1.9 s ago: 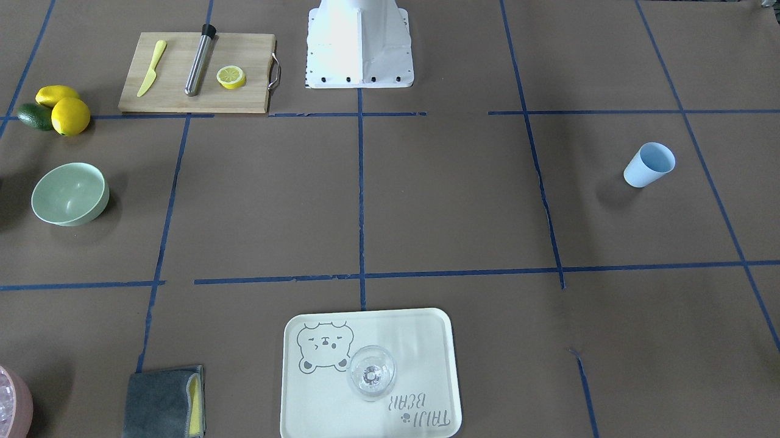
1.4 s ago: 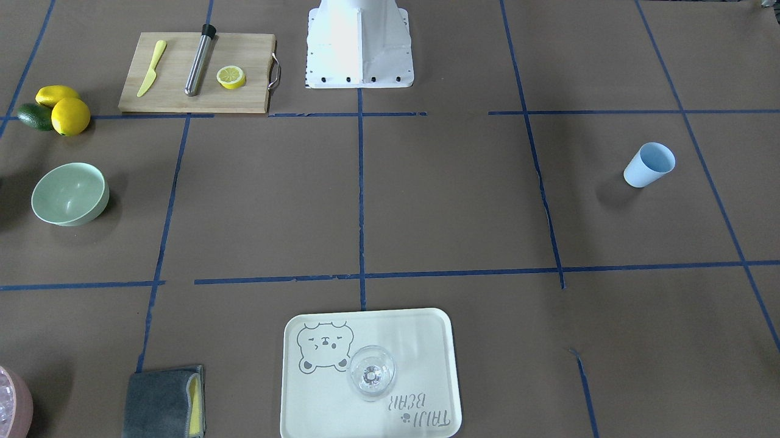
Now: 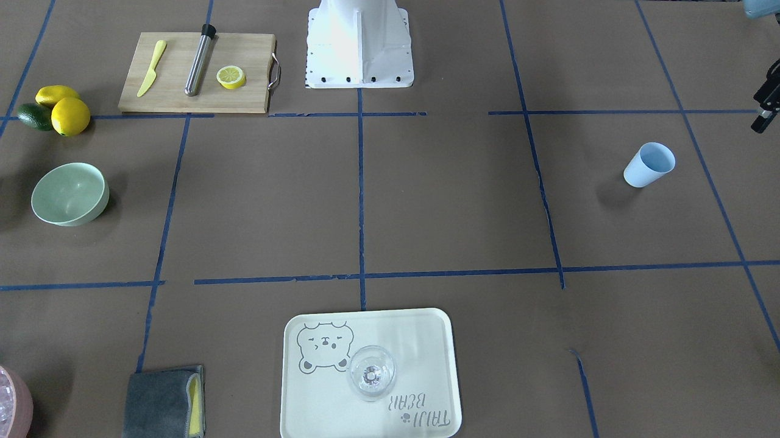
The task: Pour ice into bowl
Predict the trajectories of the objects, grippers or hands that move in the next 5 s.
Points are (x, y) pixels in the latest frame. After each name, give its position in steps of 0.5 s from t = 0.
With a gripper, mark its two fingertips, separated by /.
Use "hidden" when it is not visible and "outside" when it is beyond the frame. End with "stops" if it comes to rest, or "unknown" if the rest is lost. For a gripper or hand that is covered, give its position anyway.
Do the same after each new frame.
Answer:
pale green bowl: (69, 195) (69, 195) (70, 194) (77, 188) (94, 179) (125, 168) (187, 160) (292, 158) (353, 168) (414, 178) (443, 183)
robot's left gripper: outside/(758, 131) outside/(745, 117) outside/(750, 108) outside/(747, 104) (758, 117)/(711, 115) (741, 113)/(698, 112) (739, 98)/(695, 94) (703, 106)/(665, 105) (674, 114)/(638, 118) (665, 119)/(630, 124) (668, 128)/(632, 133)
robot's right gripper: outside (37, 190)/outside (69, 190)/(28, 191) (70, 190)/(42, 191) (65, 183)/(63, 183) (92, 168)/(90, 168) (171, 164)/(169, 164) (273, 157)/(271, 157) (344, 139)/(342, 139) (395, 166)/(393, 165) (415, 178)/(413, 177)

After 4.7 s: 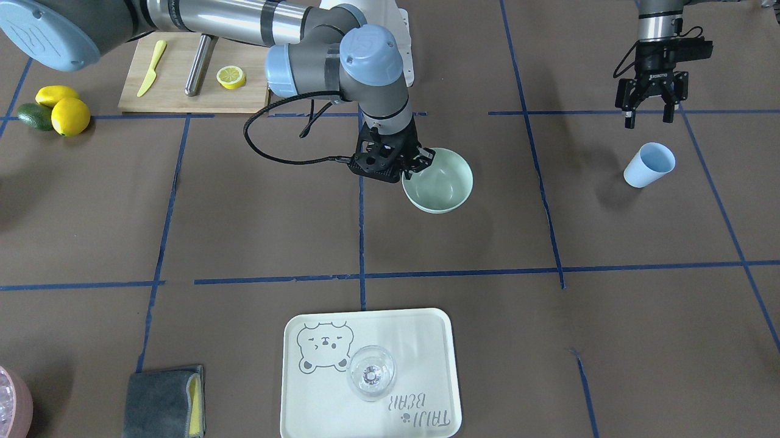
pale green bowl: (438, 181) (447, 183) (454, 186) (454, 189) stops
robot's left gripper: (667, 124)/(631, 129) (669, 129)/(633, 135) (669, 133)/(633, 139) (660, 142)/(625, 148) (660, 151)/(624, 156) (665, 153)/(628, 157) (656, 161)/(620, 165) (667, 163)/(630, 168) (671, 164)/(635, 170) stops
robot's right gripper: (408, 175)/(406, 175) (417, 177)/(415, 176) (426, 182)/(422, 181) (442, 189)/(412, 182) (446, 184)/(402, 175) (437, 180)/(394, 170) (424, 166)/(378, 157) (393, 163)/(346, 156) (353, 172)/(307, 166) (341, 177)/(295, 171) (339, 178)/(293, 172)

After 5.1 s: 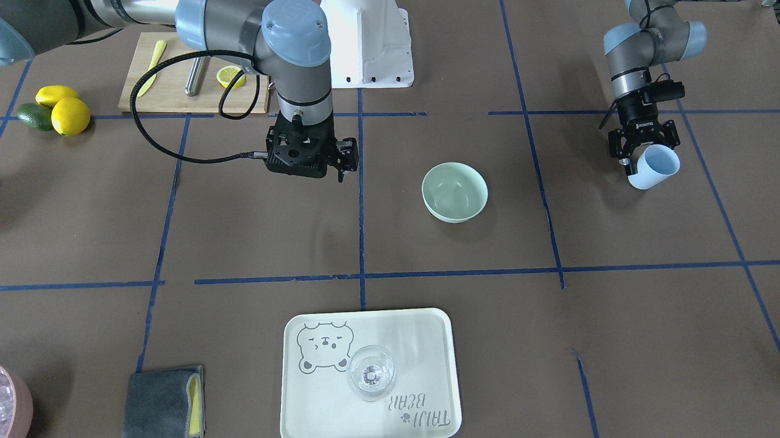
light blue cup: (653, 167) (654, 167) (655, 168) (665, 167) (621, 165) (583, 167) (548, 170) (512, 173) stops
robot's left gripper: (668, 169)/(633, 175) (672, 172)/(637, 179) (668, 179)/(642, 184) (680, 178)/(650, 183) (640, 178)/(607, 179) (581, 185)/(548, 184) (540, 192)/(506, 192) (524, 189)/(490, 190) (526, 190)/(493, 193) (530, 190)/(501, 196) (529, 186)/(506, 195)
robot's right gripper: (339, 178)/(293, 172) (339, 178)/(292, 172) (338, 178)/(292, 172) (337, 178)/(291, 172) (327, 173)/(281, 168) (324, 174)/(278, 169) (321, 176)/(275, 171) (318, 177)/(271, 172) (305, 176)/(258, 174) (289, 179)/(243, 179) (285, 180)/(239, 181)

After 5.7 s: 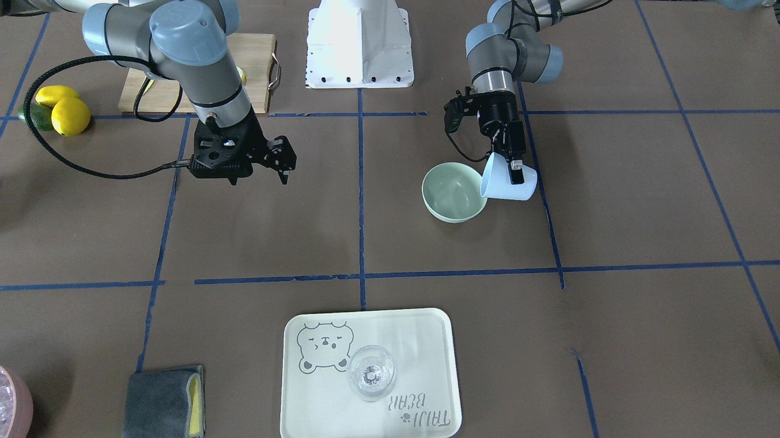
light blue cup: (508, 179) (511, 177) (514, 175) (518, 172) (521, 170) (527, 167) (585, 160) (645, 153) (690, 145) (695, 139) (691, 137)
robot's left gripper: (519, 185)/(508, 196) (517, 182)/(515, 193) (520, 179)/(522, 191) (521, 176)/(526, 189) (521, 173)/(526, 187) (533, 169)/(533, 184) (598, 160)/(592, 177) (670, 150)/(657, 168) (711, 147)/(695, 165) (720, 141)/(695, 159) (712, 142)/(678, 158)

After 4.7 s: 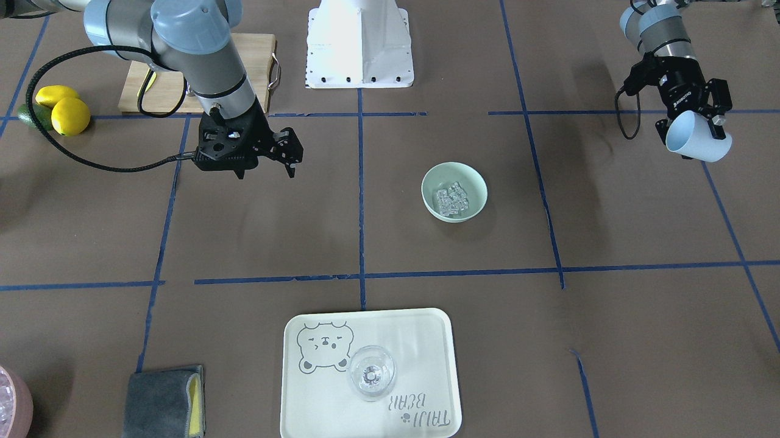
light blue cup: (697, 136) (687, 138) (677, 139) (667, 141) (665, 144) (664, 147) (661, 153) (656, 161) (651, 164) (645, 166) (640, 169)
robot's left gripper: (719, 140)/(691, 158) (707, 145)/(672, 158) (695, 151)/(656, 156) (682, 156)/(647, 154) (675, 158)/(645, 152) (670, 160)/(643, 152) (673, 171)/(642, 168) (666, 175)/(638, 172) (661, 179)/(633, 177) (650, 182)/(623, 180) (650, 184)/(622, 182)

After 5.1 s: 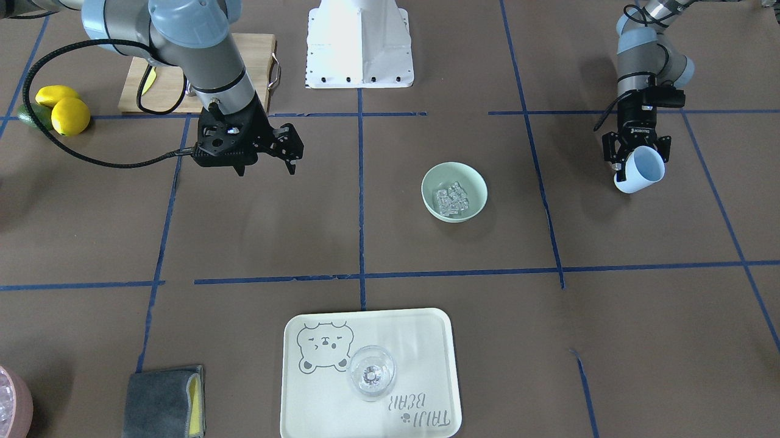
robot's left gripper: (650, 184)/(622, 182) (650, 183)/(618, 181) (649, 181)/(611, 179) (647, 181)/(609, 177) (652, 178)/(613, 174) (665, 174)/(624, 171) (676, 167)/(633, 163) (681, 165)/(636, 160) (690, 163)/(639, 163) (740, 171)/(679, 178) (777, 180)/(711, 184)
robot's right gripper: (291, 171)/(245, 173) (291, 171)/(244, 173) (291, 172)/(244, 174) (291, 172)/(245, 174) (290, 172)/(244, 174) (292, 172)/(245, 173) (292, 171)/(246, 173) (298, 170)/(252, 172) (341, 177)/(295, 177) (392, 189)/(346, 190) (434, 194)/(390, 198)

